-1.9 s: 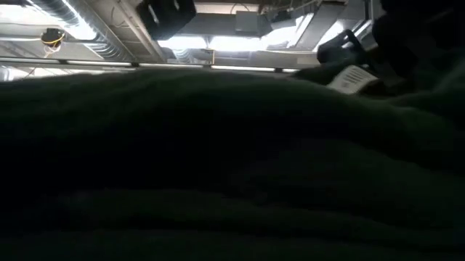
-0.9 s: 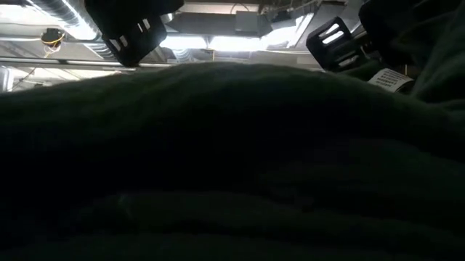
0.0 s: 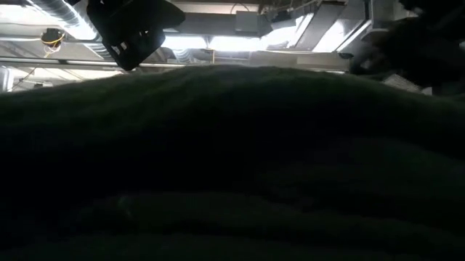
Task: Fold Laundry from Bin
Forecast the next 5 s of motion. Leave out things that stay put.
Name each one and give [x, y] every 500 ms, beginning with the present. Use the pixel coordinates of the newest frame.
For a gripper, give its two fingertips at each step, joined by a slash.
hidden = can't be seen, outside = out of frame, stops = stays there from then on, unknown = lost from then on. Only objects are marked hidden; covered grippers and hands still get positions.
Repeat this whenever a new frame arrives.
dark green garment: [254, 163] [254, 163] [254, 163] [254, 163] [254, 163] [254, 163] [316, 174] [334, 174] [320, 174] stops
left gripper: [185, 17]/[173, 0] [186, 19]/[173, 0] [189, 22]/[176, 0] [189, 32]/[176, 4] [176, 71]/[163, 33] [160, 120]/[153, 109] [171, 149]/[166, 134] [207, 106]/[196, 70] [309, 116]/[324, 92] [286, 130]/[296, 114] [272, 138]/[280, 127]
right gripper: [454, 80]/[464, 47] outside outside outside [377, 103]/[397, 89] [443, 130]/[458, 120] [454, 134]/[464, 123] [450, 123]/[464, 109] [447, 120]/[462, 105] [447, 95]/[463, 62] [394, 67]/[418, 35]

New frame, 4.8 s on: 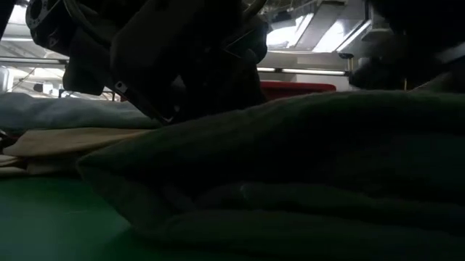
right gripper: [447, 80]/[464, 36] [315, 47]/[350, 33] [340, 77]/[398, 71] [368, 105]/[439, 104] [412, 123]/[453, 117] [447, 138]/[464, 127] outside outside outside outside outside

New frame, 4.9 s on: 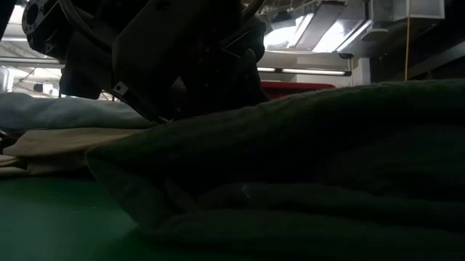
dark green garment: [320, 170] [321, 172] [324, 173] [321, 172] [321, 172] [310, 170] [304, 170] [300, 170] stops
left gripper: [272, 139]/[280, 128] [275, 139]/[283, 126] [280, 136]/[289, 120] [327, 56]/[336, 28] [282, 109]/[292, 84] [226, 137]/[242, 115] [234, 112]/[246, 88] [259, 74]/[265, 48] [234, 85]/[268, 31] [170, 128]/[213, 101] [154, 161]/[189, 142]

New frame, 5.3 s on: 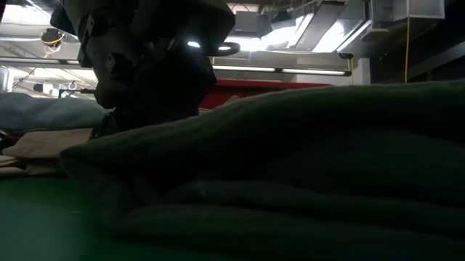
dark green garment: [299, 170] [277, 167] [254, 159] [254, 159] [257, 160] [258, 160] [259, 161] [260, 161] stops
left gripper: [153, 178]/[182, 159] [122, 187]/[142, 175] [91, 192]/[105, 185] [91, 192]/[105, 185] [94, 192]/[109, 185] [95, 192]/[109, 185] [96, 192]/[111, 185] [98, 192]/[112, 185] stops

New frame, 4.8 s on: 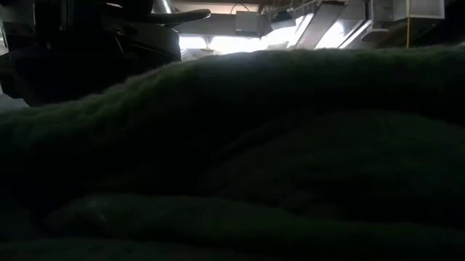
dark green garment: [262, 162] [265, 163] [265, 163] [271, 165] [260, 127] [269, 99] [282, 72] [274, 36] [235, 23] [185, 32] [134, 40]
left gripper: [99, 192]/[113, 185] [104, 190]/[118, 183] [104, 190]/[118, 183] [111, 187]/[126, 180] [109, 86]/[124, 78] [125, 44]/[138, 37] [145, 18]/[156, 11] outside outside outside [86, 18]/[94, 15]
right gripper: outside outside outside outside outside outside [436, 51]/[436, 40] [373, 22]/[373, 16] [292, 11]/[291, 7] [228, 25]/[226, 19] [163, 38]/[160, 30]

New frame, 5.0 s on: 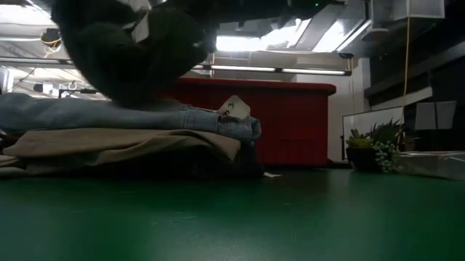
dark green garment: [134, 40] [128, 61] [122, 78] [120, 82] [120, 85] [121, 85] [126, 85] [131, 83] [134, 81] [133, 83] [131, 85]
left gripper: [86, 18]/[94, 15] [72, 43]/[82, 41] [61, 65]/[70, 63] [52, 73]/[62, 71] [57, 70]/[68, 69] [79, 65]/[88, 62] [135, 54]/[144, 51] [180, 42]/[189, 39] [197, 35]/[211, 33] [192, 40]/[222, 35] [212, 36]/[219, 22]
right gripper: [163, 38]/[160, 30] [172, 60]/[167, 53] [179, 79]/[173, 72] [189, 79]/[182, 72] [212, 75]/[208, 70] [233, 73]/[228, 66] [237, 66]/[231, 58] [233, 50]/[228, 42] [228, 34]/[223, 28] [224, 44]/[220, 38] [220, 80]/[217, 73]

